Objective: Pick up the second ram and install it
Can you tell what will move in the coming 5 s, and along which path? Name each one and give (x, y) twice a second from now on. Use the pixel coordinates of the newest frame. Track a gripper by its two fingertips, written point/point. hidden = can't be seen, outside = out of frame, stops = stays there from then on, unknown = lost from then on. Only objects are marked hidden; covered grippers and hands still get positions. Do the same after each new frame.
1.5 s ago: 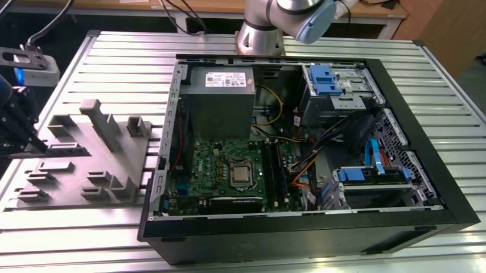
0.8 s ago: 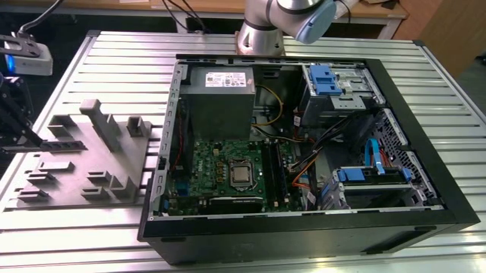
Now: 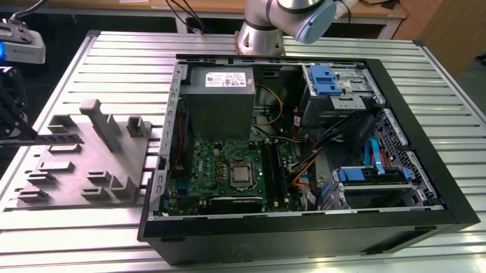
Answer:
RAM stick: (38, 140) (36, 137) (34, 134) (32, 131) (26, 126) (20, 121) (15, 116) (10, 110) (5, 105) (0, 99) (0, 93)
gripper: (30, 137)/(30, 138) (28, 134)/(27, 135) (25, 131)/(25, 132) (21, 127)/(21, 128) (16, 122)/(15, 123) (11, 117)/(10, 118) (5, 112)/(5, 112) outside outside outside outside

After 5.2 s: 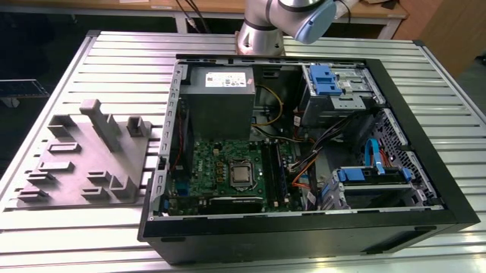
RAM stick: (0, 89) (0, 88) (3, 87) (12, 87) (20, 87) (28, 87) (46, 87) (63, 87) (80, 87) (98, 87) (115, 88)
gripper: outside outside outside outside (1, 82)/(0, 83) (20, 82)/(20, 83) (39, 83)/(39, 83) (58, 83)/(57, 83) (75, 83)/(75, 84) (93, 83)/(93, 84) (111, 83)/(111, 84)

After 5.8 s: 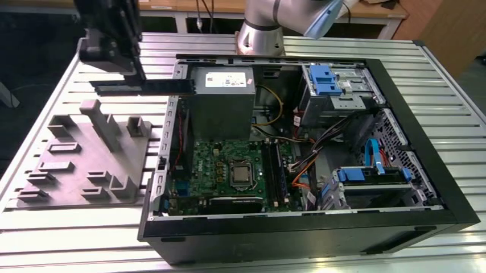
RAM stick: (143, 88) (160, 88) (177, 88) (194, 88) (209, 88) (224, 88) (238, 89) (246, 89) (246, 91) (247, 93) (249, 97)
gripper: (139, 83)/(139, 84) (156, 83)/(156, 84) (174, 84)/(173, 85) (190, 84)/(190, 85) (206, 84)/(206, 85) (221, 85)/(221, 86) (235, 85)/(235, 86) (240, 85)/(240, 86) (241, 86)/(241, 87) (243, 89)/(243, 90) (245, 94)/(245, 95)

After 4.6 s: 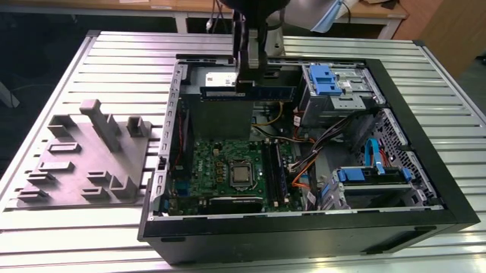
RAM stick: (248, 94) (249, 98) (249, 103) (248, 107) (248, 111) (248, 115) (248, 119) (247, 123) (247, 126) (246, 128) (246, 131)
gripper: (243, 90)/(243, 91) (245, 95)/(245, 96) (244, 100)/(245, 100) (244, 104)/(244, 105) (244, 108)/(244, 109) (243, 112)/(244, 113) (243, 116)/(243, 117) (243, 120)/(243, 121) (243, 123)/(243, 124) (242, 125)/(242, 126) (242, 128)/(242, 129)

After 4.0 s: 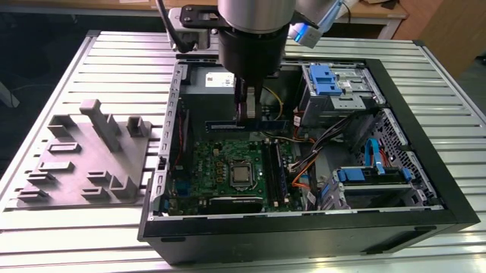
RAM stick: (247, 126) (246, 128) (246, 131) (246, 134) (245, 136) stops
gripper: (243, 123)/(243, 124) (242, 125)/(242, 126) (242, 128)/(242, 129) (242, 131)/(242, 132) (242, 134)/(242, 135) stops

